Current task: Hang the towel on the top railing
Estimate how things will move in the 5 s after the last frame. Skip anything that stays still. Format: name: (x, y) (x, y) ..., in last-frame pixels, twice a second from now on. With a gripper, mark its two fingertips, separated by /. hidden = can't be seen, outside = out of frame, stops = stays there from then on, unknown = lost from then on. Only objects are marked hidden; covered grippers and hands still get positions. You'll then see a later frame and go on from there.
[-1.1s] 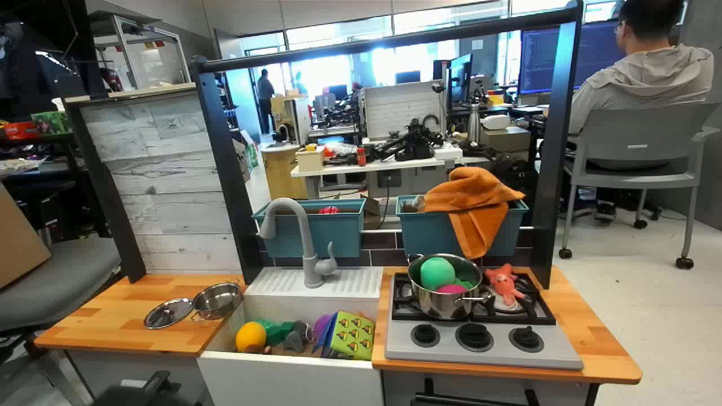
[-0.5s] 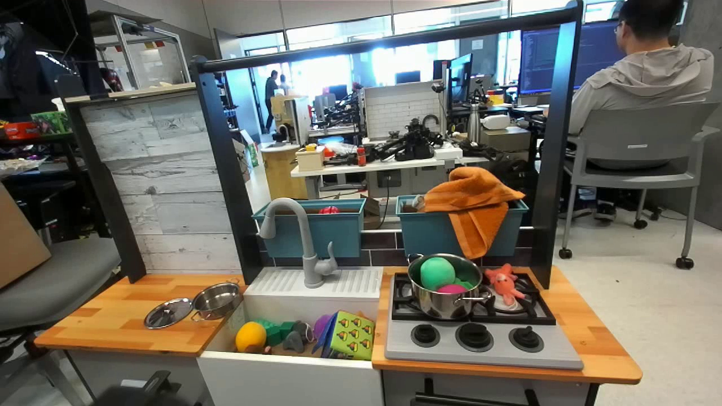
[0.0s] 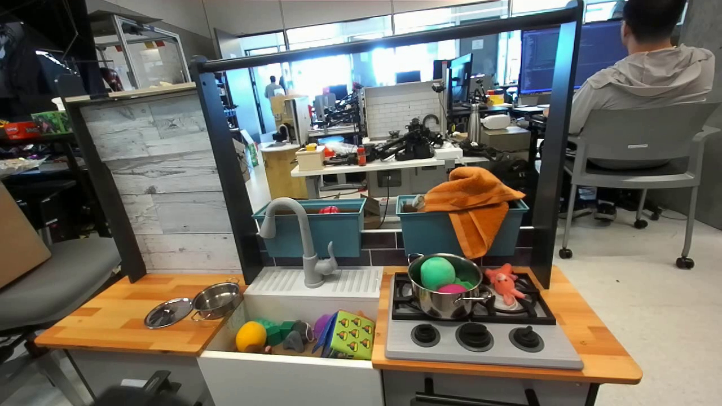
orange towel: (472, 206) (472, 206) (472, 206) (472, 206) (472, 206) (472, 206) (472, 207) (466, 202) (427, 178) (353, 151) (299, 100)
gripper: outside (174, 27)/(103, 15) (297, 95)/(249, 82) (384, 135)/(344, 121) (445, 184)/(411, 164) (471, 193)/(441, 171) (466, 202)/(447, 184) (455, 195)/(450, 190) (400, 130)/(399, 130) (335, 97)/(334, 97) (243, 19)/(242, 18)

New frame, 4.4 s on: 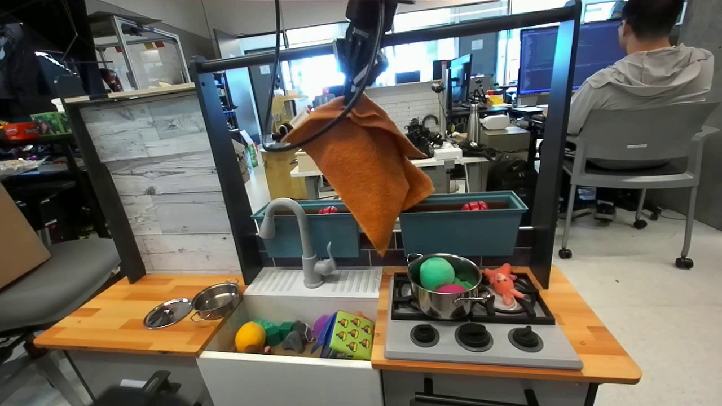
orange towel: (363, 161) (310, 110) (257, 59) (214, 18) hidden (281, 15) (284, 29) (288, 46) (289, 71) (290, 83) (291, 87)
gripper: (349, 107)/(348, 106) (256, 38)/(255, 38) outside outside outside outside outside outside (273, 8)/(271, 7) (289, 68)/(287, 67) (301, 82)/(291, 73)

